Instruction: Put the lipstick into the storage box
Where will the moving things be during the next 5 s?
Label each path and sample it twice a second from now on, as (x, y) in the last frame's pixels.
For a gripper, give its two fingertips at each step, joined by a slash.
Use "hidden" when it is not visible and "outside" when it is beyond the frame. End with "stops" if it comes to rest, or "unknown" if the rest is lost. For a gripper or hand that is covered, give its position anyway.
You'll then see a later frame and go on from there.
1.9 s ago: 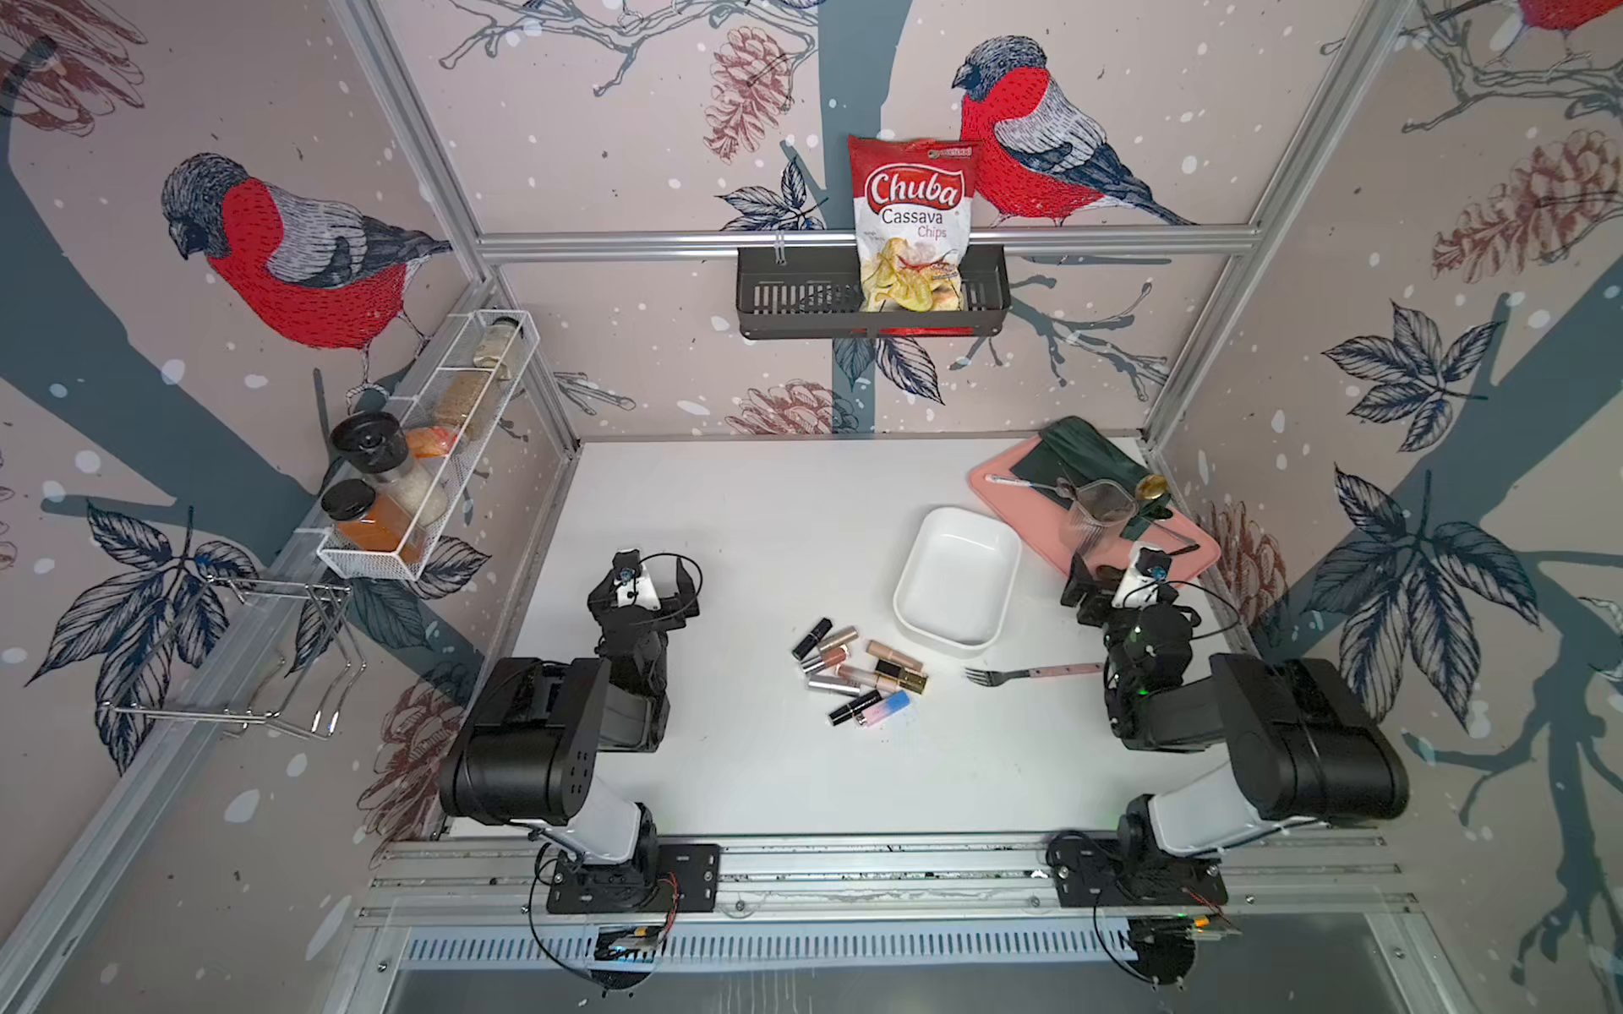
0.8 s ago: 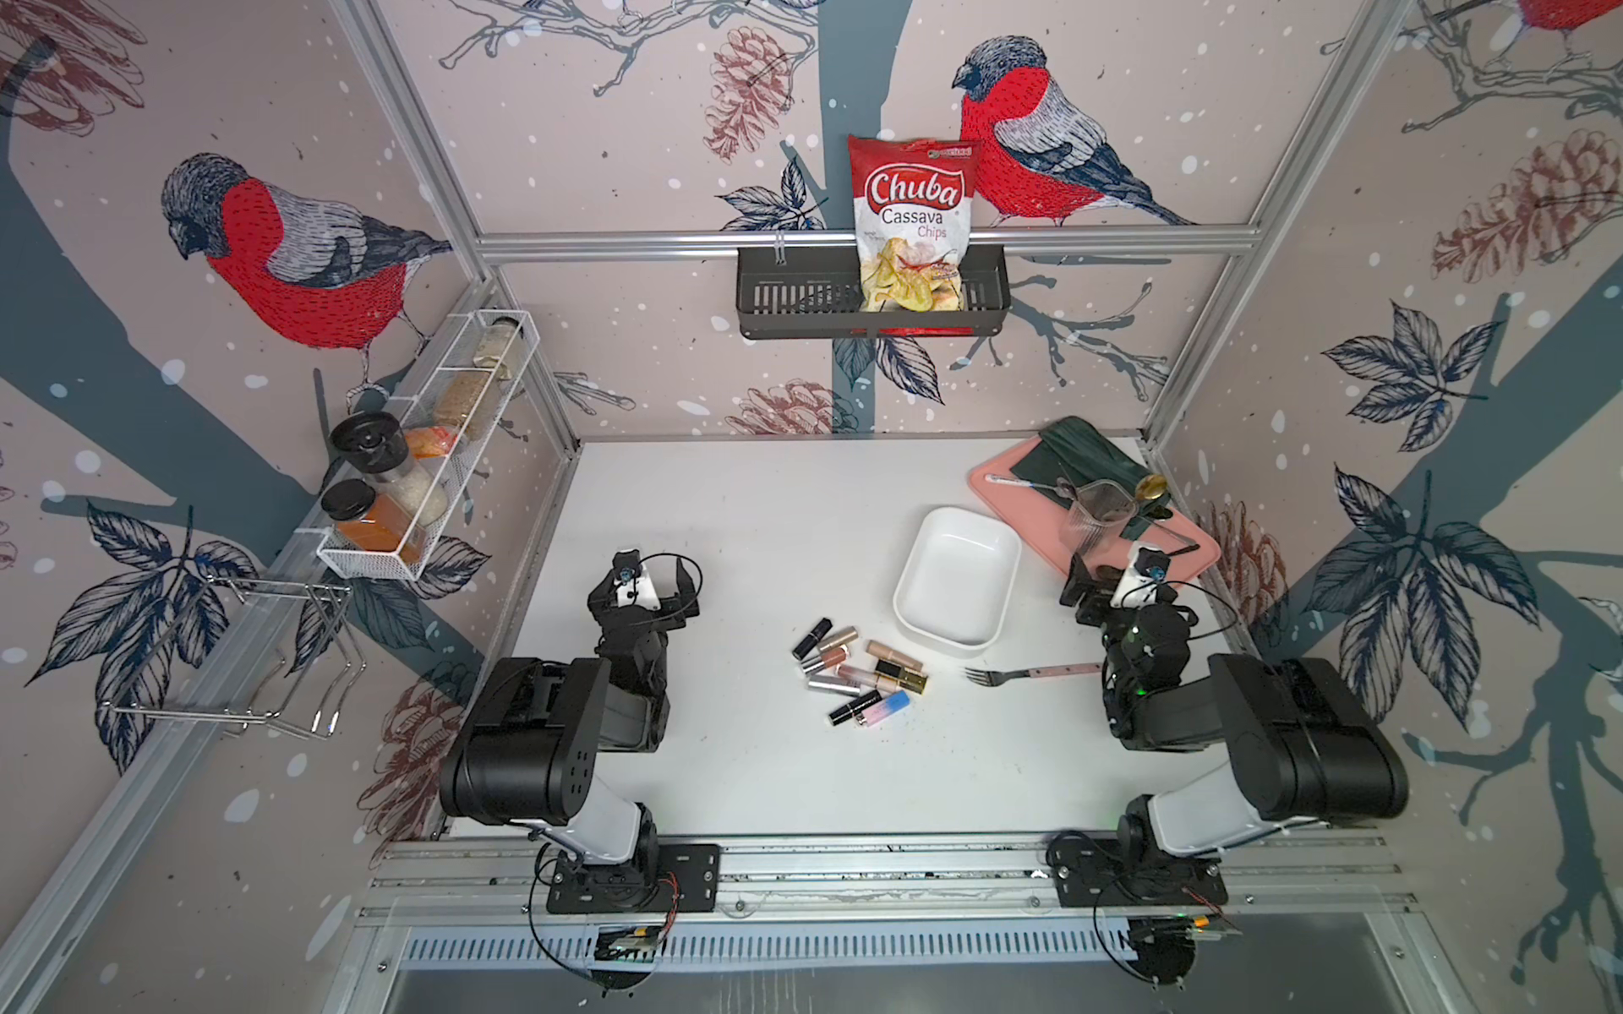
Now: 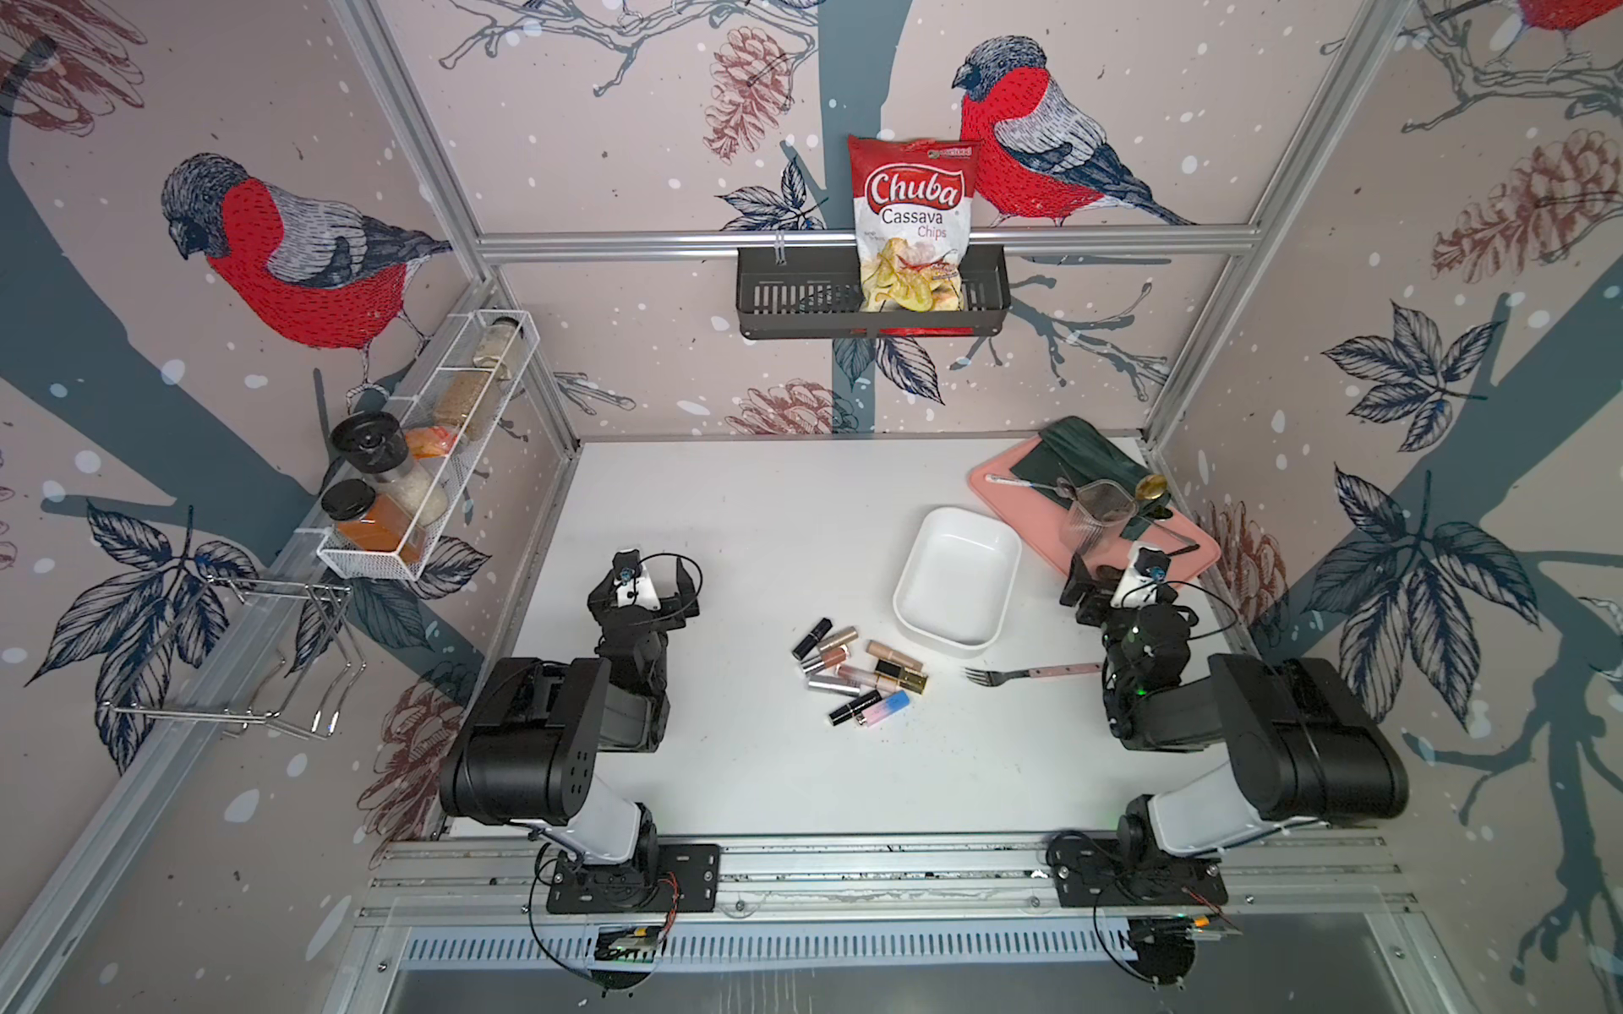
white storage box: (959, 578) (959, 578) (959, 578) (959, 578) (959, 578) (959, 578) (959, 577) (953, 552) (908, 545) stops
robot's left gripper: (614, 573)/(678, 562) (583, 544)/(651, 525) (690, 531)/(747, 532) (755, 553)/(807, 566) (773, 561)/(825, 581) (774, 564)/(826, 585) (775, 563)/(827, 584) (774, 561)/(827, 582) (759, 558)/(814, 578) stops
robot's right gripper: (1076, 557)/(1139, 568) (1099, 510)/(1163, 531) (1019, 499)/(1066, 525) (979, 564)/(1034, 582) (998, 578)/(1033, 591) (1001, 578)/(1021, 585) (1005, 571)/(1011, 573) (994, 527)/(999, 528) (925, 502)/(929, 499) (914, 487)/(951, 464) (978, 475)/(1029, 490)

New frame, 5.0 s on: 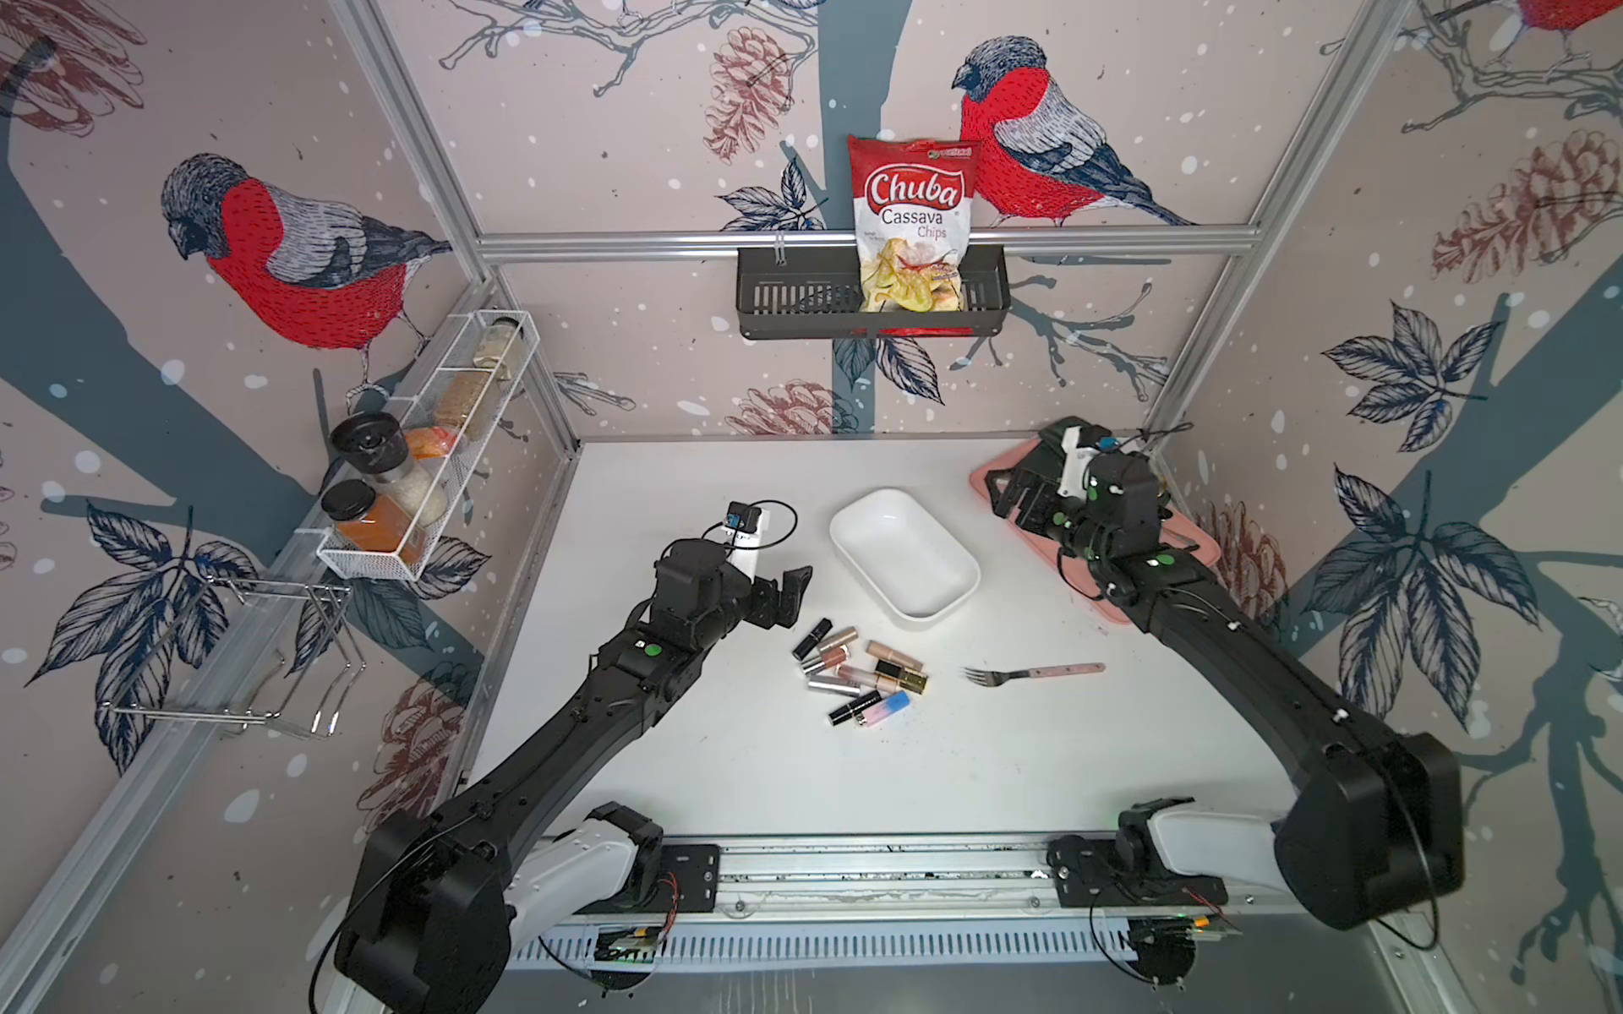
white storage box: (905, 558) (905, 558) (905, 558) (887, 551) (867, 532) (852, 550) stops
robot's left gripper: (753, 551)/(809, 570) (756, 553)/(812, 573) (756, 551)/(812, 572) (756, 549)/(813, 570) (756, 550)/(812, 570) (757, 551)/(813, 571) (758, 552)/(814, 572) (796, 574)/(845, 603) (778, 594)/(829, 622) stops
robot's right gripper: (986, 476)/(1034, 495) (962, 564)/(1003, 601) (943, 594)/(974, 619) (941, 593)/(944, 596) (930, 556)/(934, 557) (924, 556)/(928, 557) (907, 544)/(942, 546) (877, 677)/(905, 650) (908, 664)/(935, 646) (893, 655)/(917, 638) (893, 658)/(915, 642)

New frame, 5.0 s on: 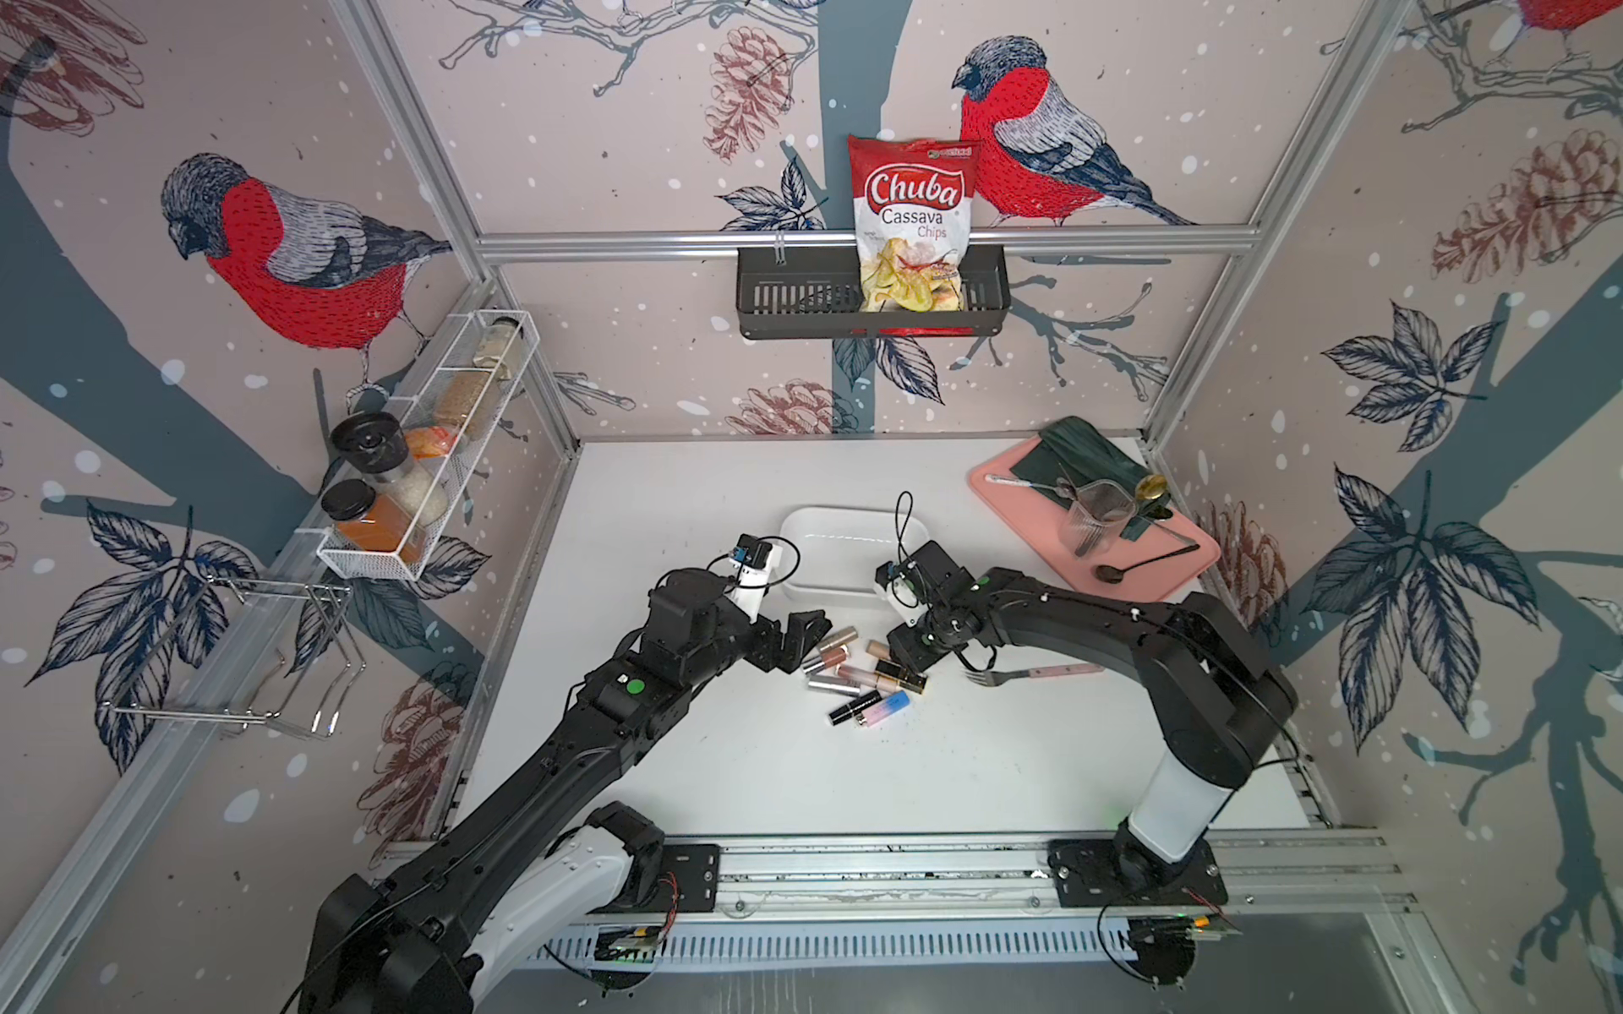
beige lipstick: (893, 654) (899, 647) (903, 638) (903, 626) (901, 588) (892, 556) (850, 546) (823, 541) stops
robot's right gripper: (893, 658)/(915, 642) (896, 659)/(917, 643) (901, 653)/(916, 643) (898, 651)/(907, 644) (901, 641)/(911, 634) (894, 564)/(904, 564) (852, 547)/(859, 552) (811, 549)/(818, 554) (808, 548)/(816, 553) (796, 540)/(816, 549) (812, 519)/(835, 529)

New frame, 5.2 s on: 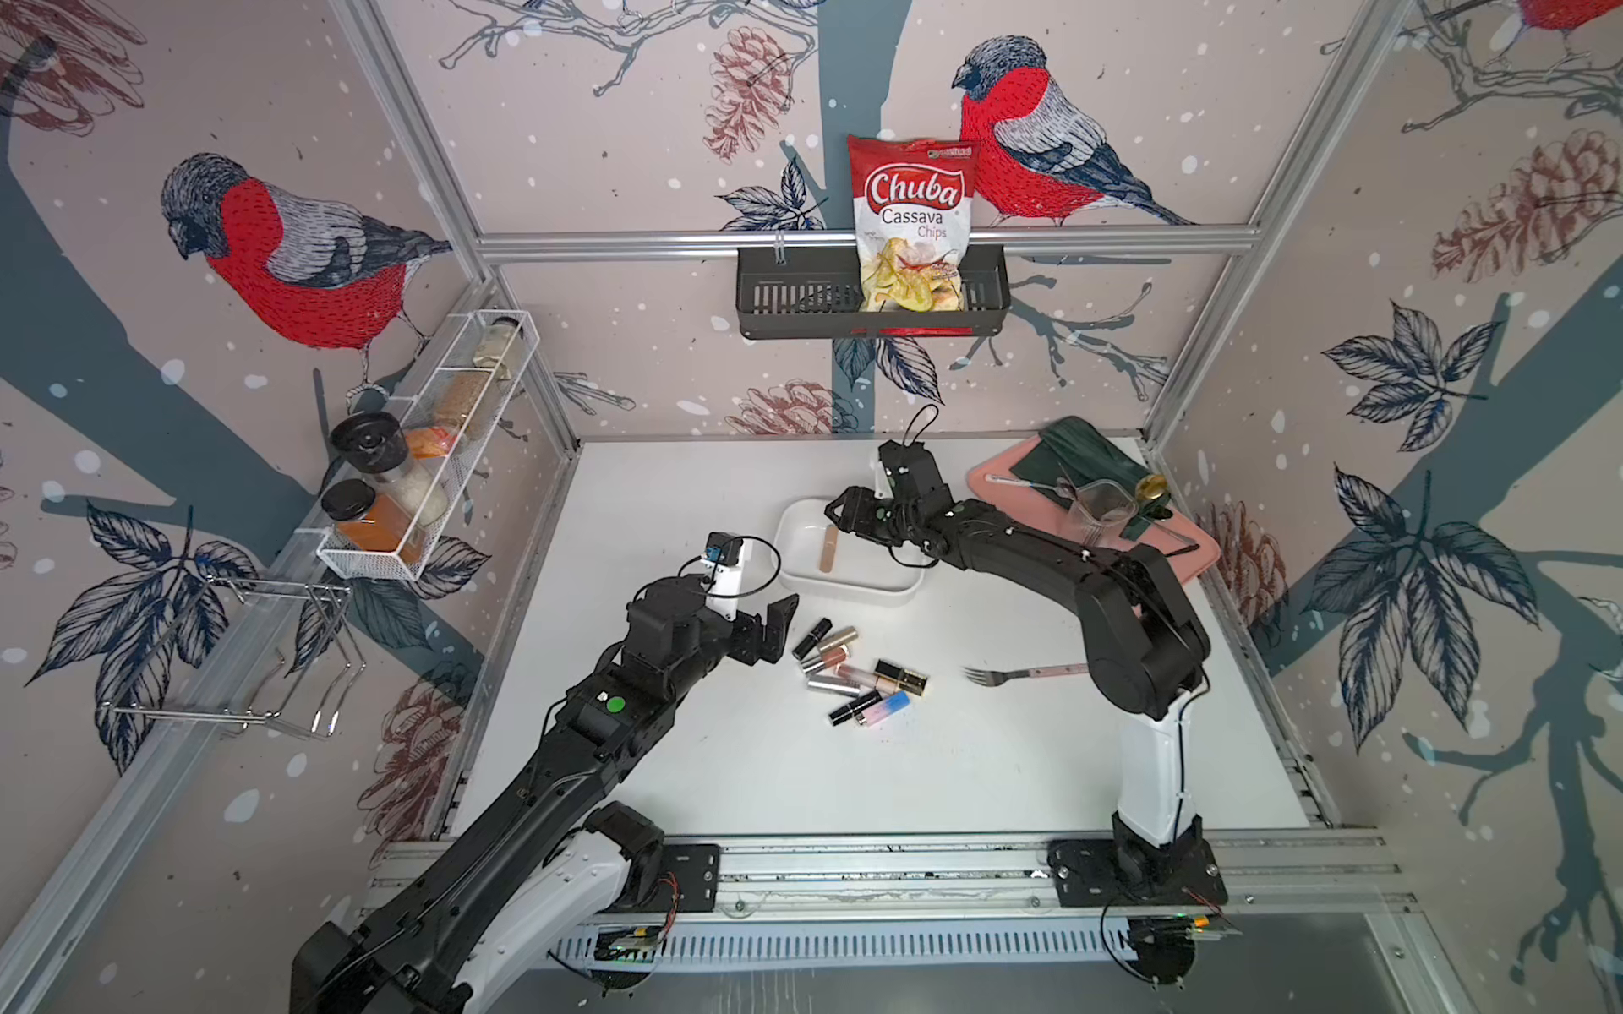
black and gold lipstick: (900, 677) (900, 677) (900, 677) (900, 677) (904, 675) hidden hidden (926, 573) (890, 544) (859, 535) (838, 542)
robot's left gripper: (736, 576)/(796, 599) (755, 587)/(811, 613) (774, 600)/(825, 627) (775, 600)/(826, 627) (775, 600)/(825, 627) (775, 599)/(826, 627) (775, 599)/(826, 626) (774, 597)/(825, 625) (755, 584)/(810, 610) stops
robot's right gripper: (826, 510)/(850, 519) (889, 593)/(918, 589) (908, 665)/(935, 653) (897, 681)/(924, 665) (890, 674)/(915, 660) (901, 670)/(926, 658) (908, 671)/(922, 664) (914, 605)/(928, 602) (880, 532)/(892, 535) (843, 535)/(853, 539) (830, 543)/(841, 546)

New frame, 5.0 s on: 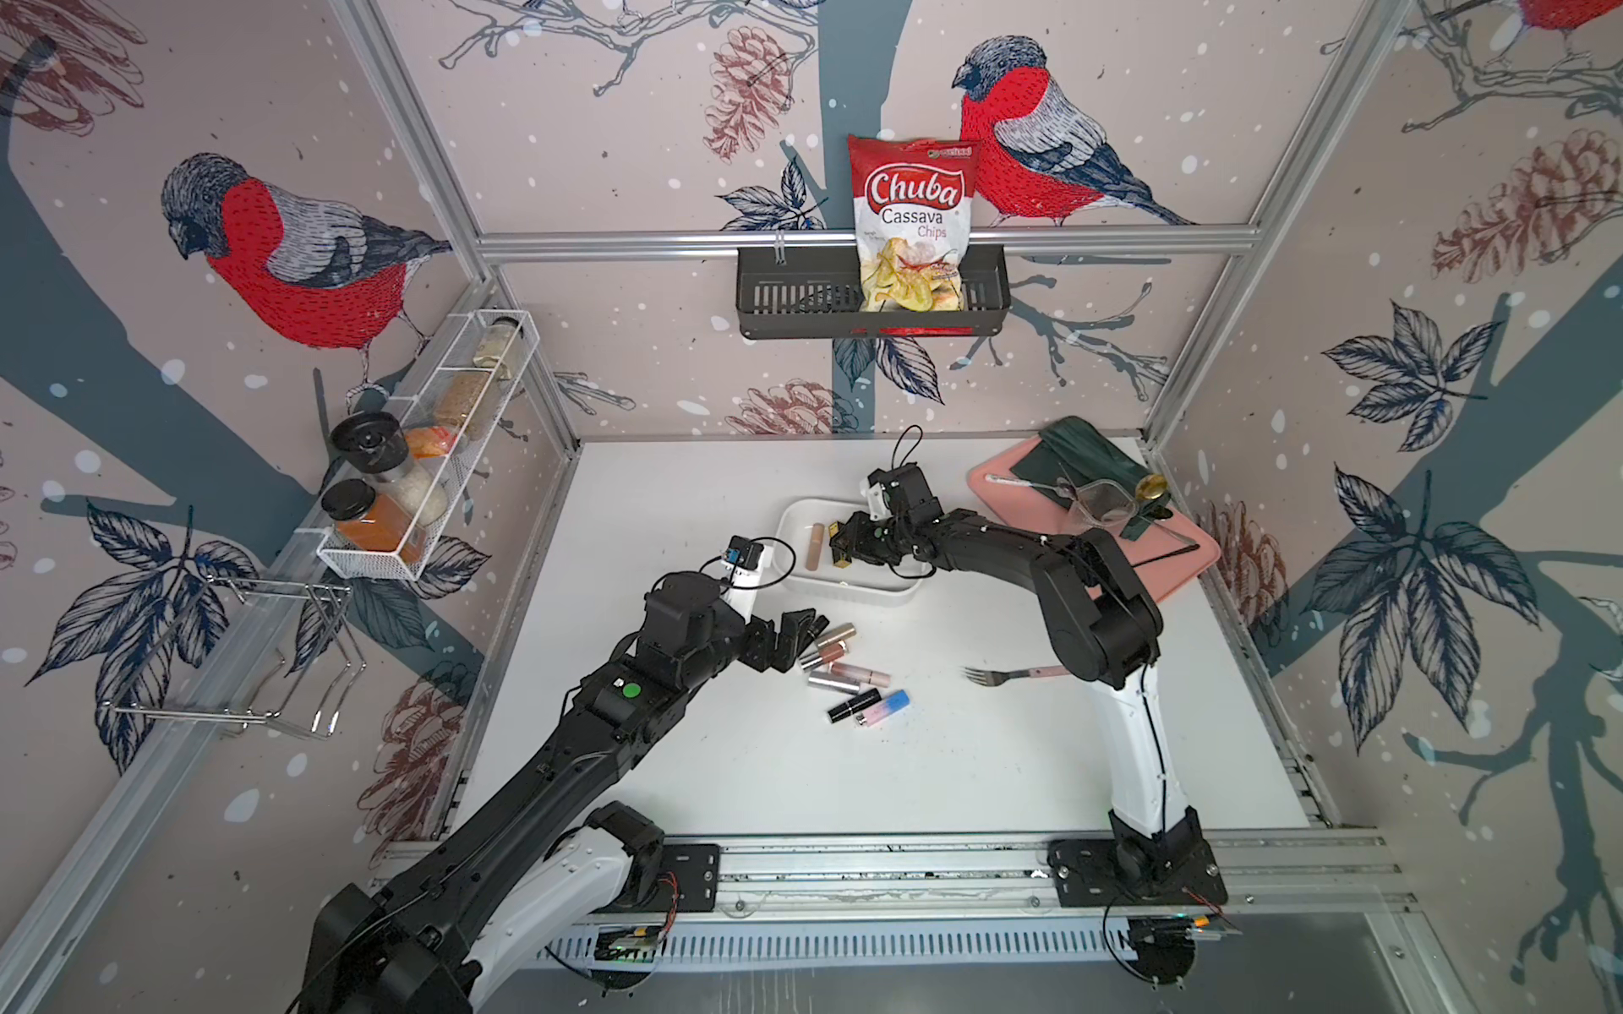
pink and blue lipstick: (882, 710) (882, 710) (882, 710) (882, 710) (882, 710) (882, 710) (882, 710) (882, 710) (859, 723) (839, 735) (835, 730)
robot's left gripper: (757, 588)/(812, 613) (759, 589)/(814, 615) (758, 588)/(813, 613) (781, 598)/(829, 629) (786, 606)/(835, 636) (783, 601)/(833, 632) (788, 607)/(837, 638) (804, 620)/(848, 652) (803, 618)/(848, 650) (799, 612)/(845, 645) (755, 583)/(812, 612)
robot's right gripper: (830, 543)/(841, 546) (828, 542)/(844, 548) (831, 504)/(850, 510) (867, 585)/(892, 582) (883, 681)/(912, 669) (877, 686)/(906, 671) (881, 687)/(909, 675) (876, 700)/(901, 688) (867, 734)/(892, 719) (832, 751)/(858, 727) (827, 747)/(850, 724)

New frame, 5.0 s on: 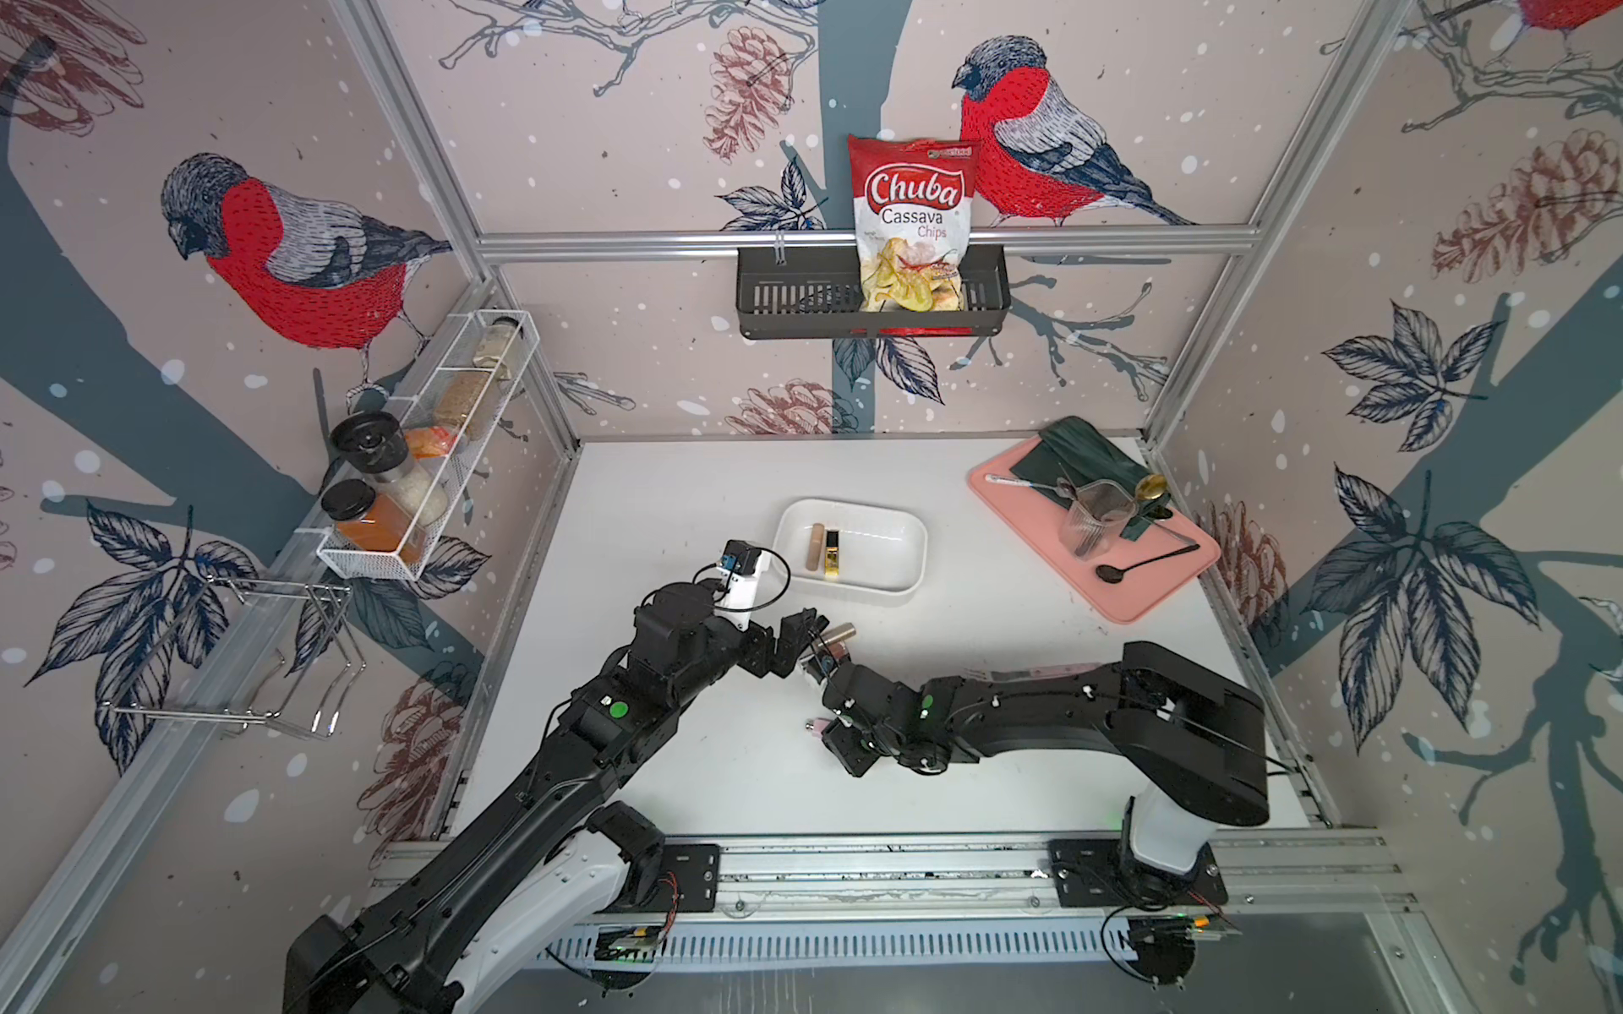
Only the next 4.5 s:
pink and blue lipstick: (834, 730) (842, 723) (862, 642) (880, 540) (857, 551) stops
robot's left gripper: (754, 583)/(812, 611) (750, 585)/(808, 611) (730, 572)/(791, 593) (725, 575)/(787, 593) (736, 580)/(796, 600) (737, 580)/(797, 601) (776, 602)/(826, 626) (781, 622)/(830, 650) stops
robot's right gripper: (828, 746)/(850, 724) (842, 741)/(852, 730) (856, 659)/(867, 652) (870, 544)/(881, 545) (850, 553)/(860, 556) (839, 533)/(861, 537) (839, 662)/(864, 648) (862, 710)/(886, 692) (852, 718)/(875, 699) (848, 718)/(871, 699)

